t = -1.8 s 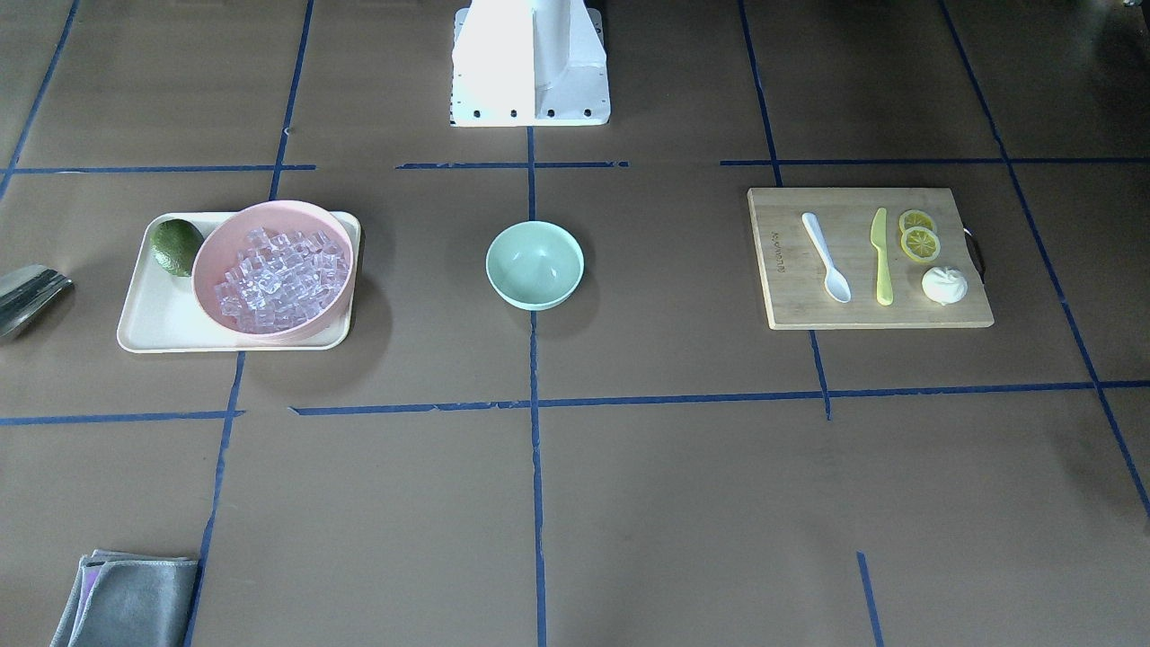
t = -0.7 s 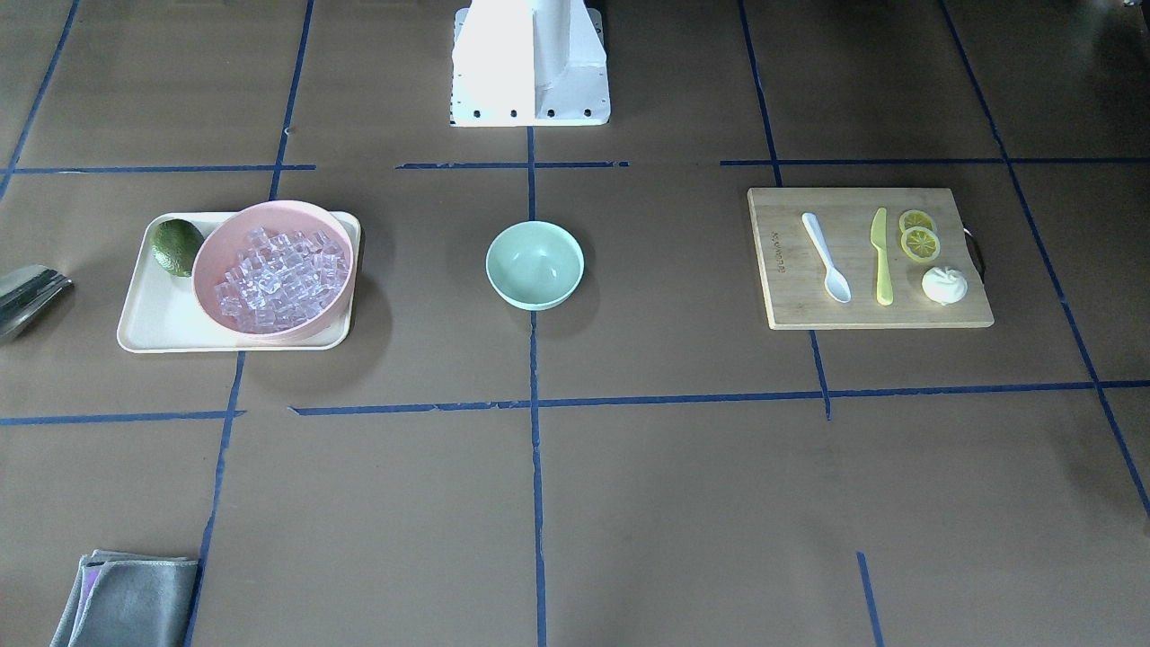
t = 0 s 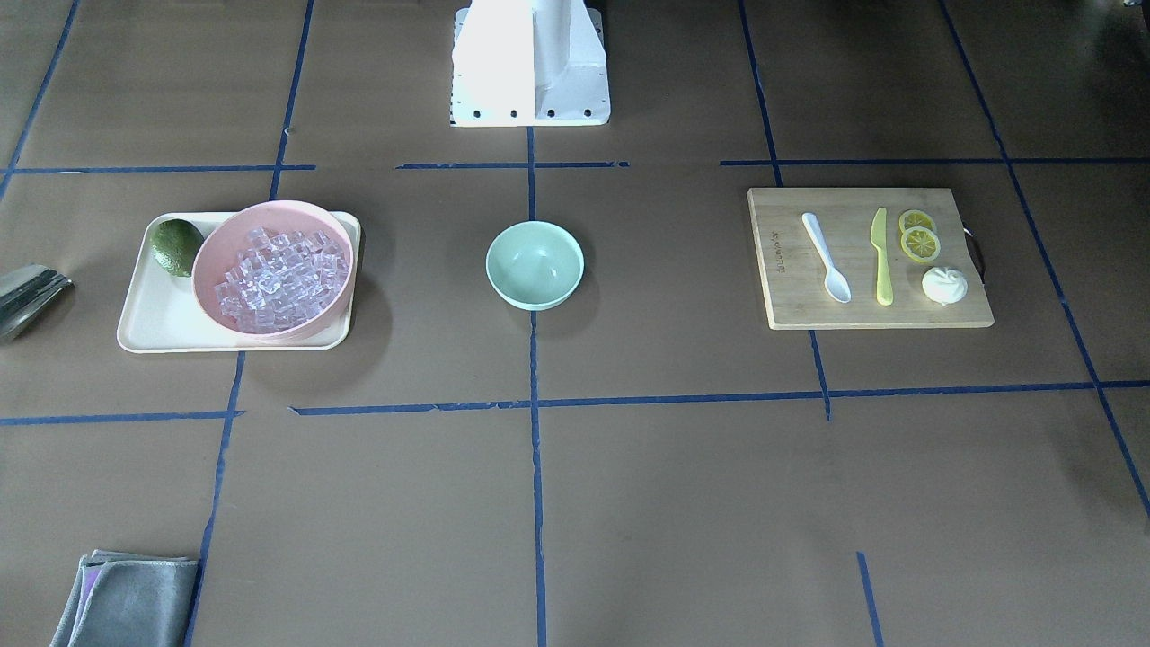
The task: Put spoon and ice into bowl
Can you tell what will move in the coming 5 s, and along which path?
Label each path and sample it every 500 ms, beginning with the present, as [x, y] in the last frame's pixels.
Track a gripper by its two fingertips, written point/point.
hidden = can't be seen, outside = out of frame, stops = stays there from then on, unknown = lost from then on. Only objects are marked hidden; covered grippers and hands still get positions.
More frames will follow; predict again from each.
white plastic spoon: [828, 262] [828, 262] [828, 262] [828, 262] [828, 262] [828, 264] [827, 265] [826, 264] [823, 256] [759, 257] [656, 263]
robot's left gripper: outside outside/[1139, 235] [1027, 268]/[970, 270] [901, 257]/[849, 263] [864, 252]/[811, 256] [854, 247]/[800, 252] [839, 247]/[799, 251] [824, 250]/[813, 251] [826, 244]/[815, 245] [768, 236]/[756, 237] [652, 248]/[639, 244]

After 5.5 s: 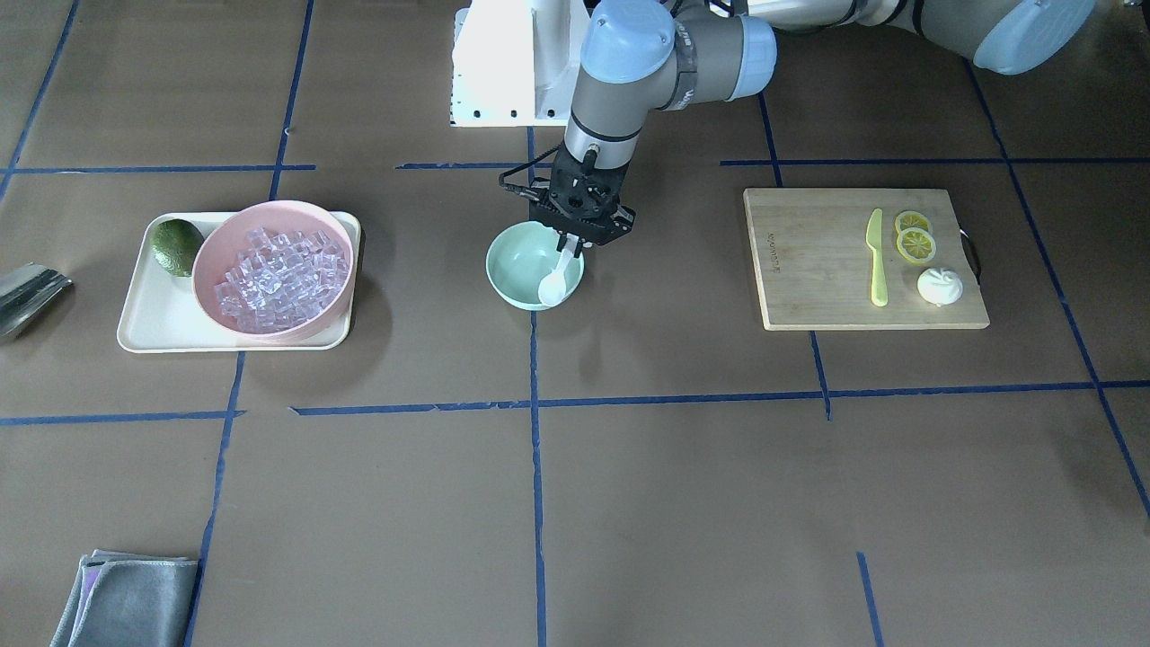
robot's left gripper: [576, 259]/[563, 255] [558, 249]/[545, 244] [573, 247]/[528, 229] [639, 251]/[578, 230] [830, 250]/[762, 227] [1082, 226]/[1005, 211] outside outside outside stops
robot's right gripper: outside outside outside outside outside outside [99, 246]/[22, 262] [219, 245]/[143, 261] [304, 245]/[235, 270] [291, 254]/[232, 293] [284, 271]/[233, 307]

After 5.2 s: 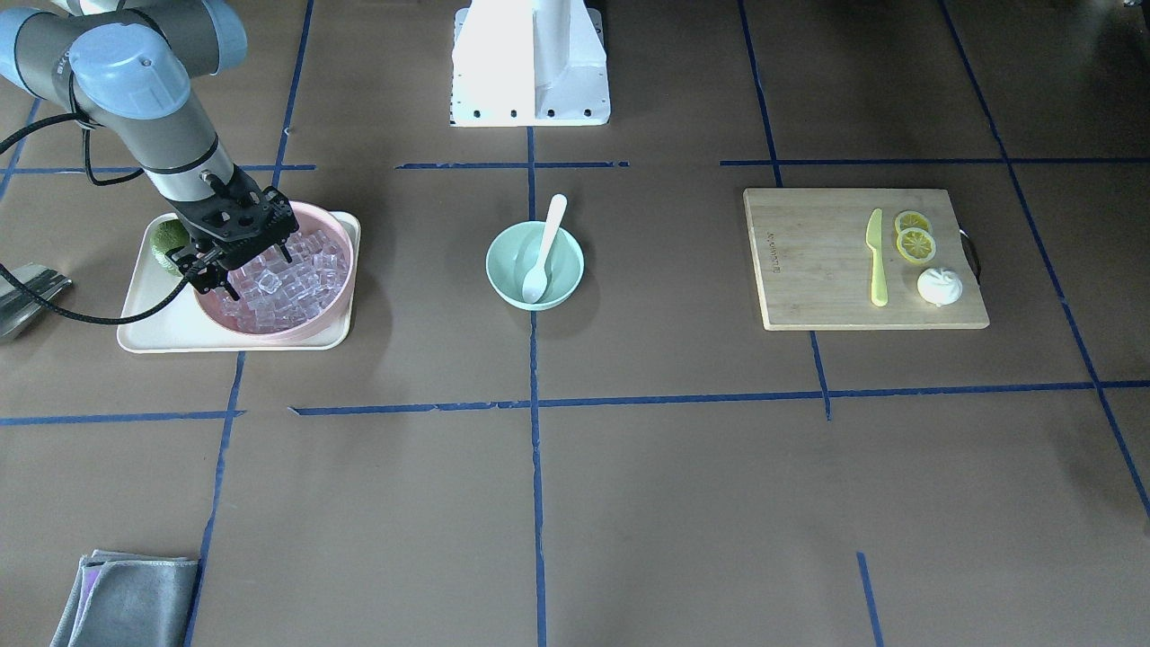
clear ice cube: [268, 282] [268, 282] [269, 278] [282, 272] [347, 255] [450, 237] [495, 241] [507, 255] [518, 269] stops
robot's right gripper: [284, 273]/[236, 307] [283, 278]/[244, 306] [274, 287]/[258, 298] [279, 282]/[261, 290] [344, 268]/[325, 269] [468, 240]/[450, 238] [547, 252]/[530, 249] [553, 253]/[534, 249] [572, 251]/[519, 242] [567, 265]/[501, 257] [447, 318]/[370, 318]

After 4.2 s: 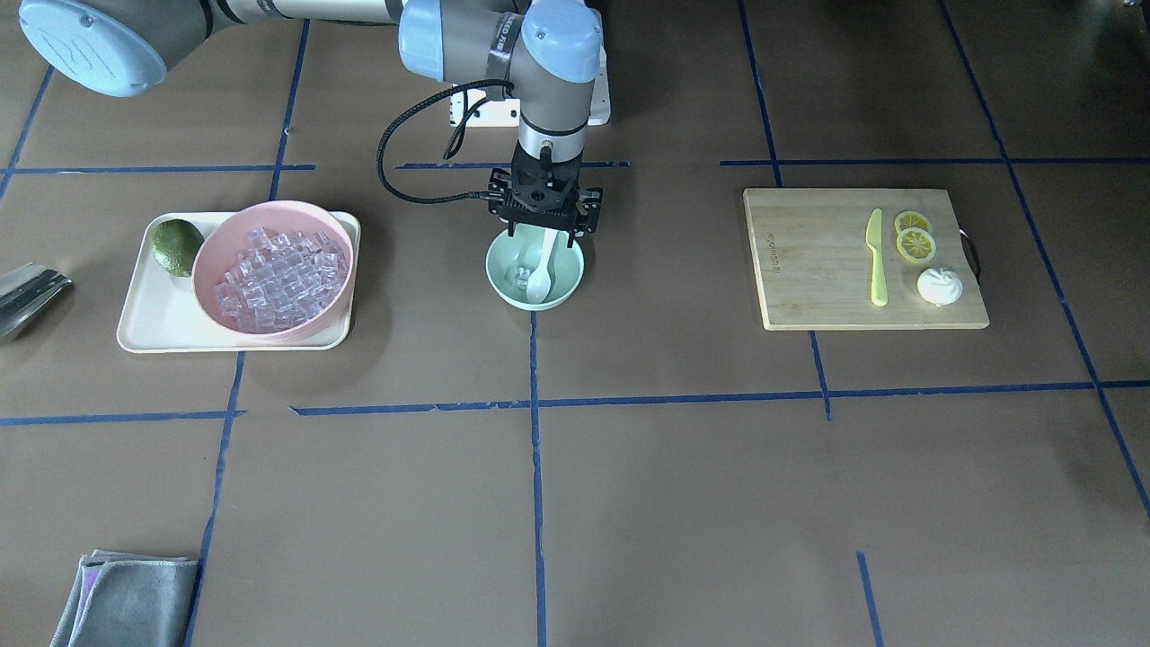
robot's right gripper: [578, 250]/[516, 240] [536, 283]/[466, 278] [357, 341]/[275, 347] [74, 349]/outside outside outside stops

